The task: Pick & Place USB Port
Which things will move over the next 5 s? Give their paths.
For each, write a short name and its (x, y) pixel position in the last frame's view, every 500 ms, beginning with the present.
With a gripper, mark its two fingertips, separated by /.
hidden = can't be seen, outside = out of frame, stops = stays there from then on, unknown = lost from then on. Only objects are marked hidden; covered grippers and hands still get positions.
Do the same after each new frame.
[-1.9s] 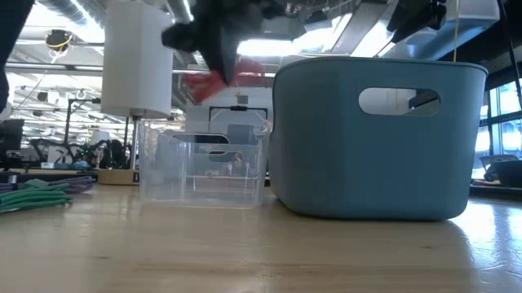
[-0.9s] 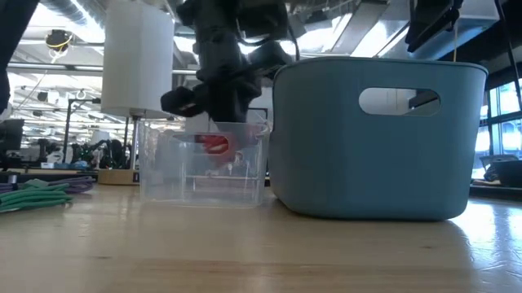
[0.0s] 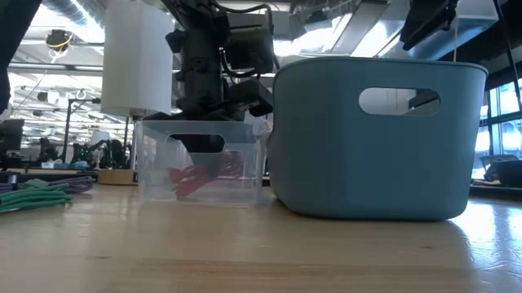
red coiled cable: (207, 174) (218, 185) (223, 188) stops
purple coiled cable: (46, 186) (46, 186) (46, 186) (46, 186) (46, 186) (46, 186) (46, 186) (51, 175) (102, 134) (183, 78) (227, 64)
robot's left gripper: (207, 178)/(210, 177) (209, 175)/(227, 169) (174, 68)/(188, 55) (19, 69)/(29, 64) outside (17, 138)/(40, 135) outside/(13, 184) (2, 196)/(12, 196) (108, 86)/(109, 85) (229, 9)/(230, 7) (232, 65)/(234, 63)

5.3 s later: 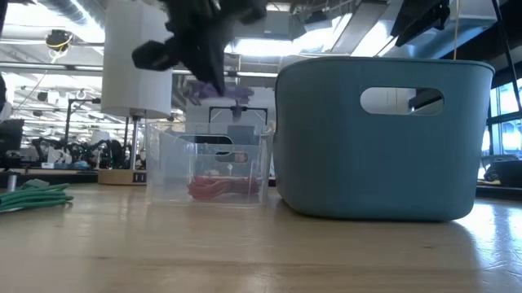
purple coiled cable: (219, 94) (209, 145) (214, 162) (219, 179) (213, 187) stops
green coiled cable: (31, 197) (31, 197) (31, 197) (31, 197) (31, 197) (31, 197) (31, 197) (31, 197) (32, 197) (34, 197) (36, 178)
robot's left gripper: (217, 96)/(219, 95) (214, 147)/(216, 146) (216, 173)/(218, 173) (217, 177)/(226, 176) (206, 154)/(228, 149) (206, 57)/(224, 39) outside outside outside/(20, 85) outside/(10, 181) outside/(5, 210)

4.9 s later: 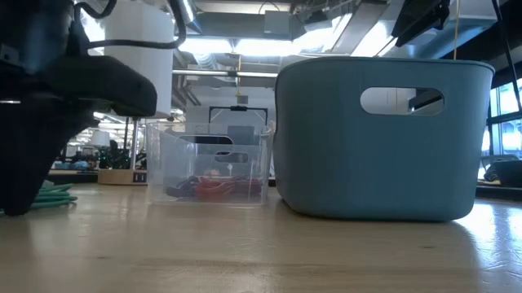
green coiled cable: (35, 197) (38, 101) (185, 31) (209, 101) (212, 144) (215, 170) stops
robot's left gripper: outside/(11, 215) (18, 90)/(18, 90) (202, 35)/(202, 35) (221, 106)/(221, 106) (226, 164)/(227, 164) (227, 168)/(238, 164) (236, 117)/(255, 104) (284, 12)/outside (279, 23)/(285, 12) stops

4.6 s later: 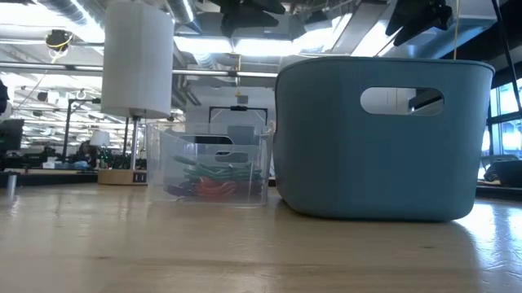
robot's left gripper: (279, 23)/(285, 12) (277, 28)/(283, 17) (265, 81)/(269, 77) (250, 132)/(251, 135) (239, 166)/(239, 170) (235, 174)/(235, 176) (232, 186)/(232, 189) (234, 189)/(234, 189) (237, 187)/(237, 187) (251, 178)/(251, 178) (246, 175)/(246, 179)

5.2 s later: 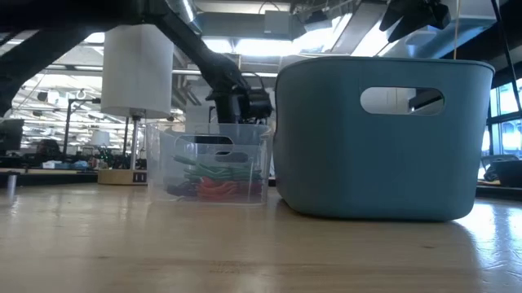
pink coiled cable: hidden hidden hidden hidden hidden hidden hidden hidden (291, 19) (230, 35) (224, 90)
robot's left gripper: (241, 184)/(241, 185) (240, 191)/(240, 192) (244, 189)/(244, 189) (254, 170)/(253, 171) (249, 168)/(248, 172) (249, 185)/(249, 188) (249, 186)/(249, 187) (287, 112)/(287, 113) (301, 19)/(299, 19) (234, 51)/(230, 51) (227, 114)/(223, 114)

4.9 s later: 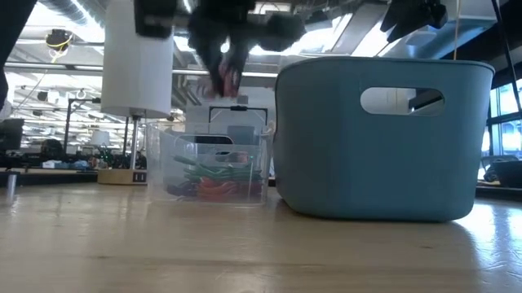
red coiled cable: (225, 189) (224, 189) (224, 190) (228, 190) (236, 190) stops
pink coiled cable: (223, 83) (229, 119) (235, 155) (241, 166) (248, 161) stops
clear plastic bin: (209, 164) (209, 164) (209, 164) (213, 164) (221, 165) stops
blue plastic basket: (381, 139) (381, 139) (381, 139) (386, 139) (396, 140) stops
robot's left gripper: (230, 95)/(226, 95) (238, 158)/(234, 158) (229, 188)/(225, 188) (266, 168)/(242, 172) (266, 90)/(239, 90) outside outside (132, 20)/(139, 10) (155, 12)/outside (157, 7)/outside (157, 7)/outside
robot's right gripper: (382, 30)/(389, 40) (382, 30)/(389, 40) (382, 30)/(389, 41) (382, 30)/(389, 41) (382, 30)/(389, 41) (382, 30)/(389, 41) (382, 30)/(389, 41) (376, 45)/(388, 53) (376, 135)/(389, 137) (358, 182)/(371, 183) (359, 195)/(366, 196)

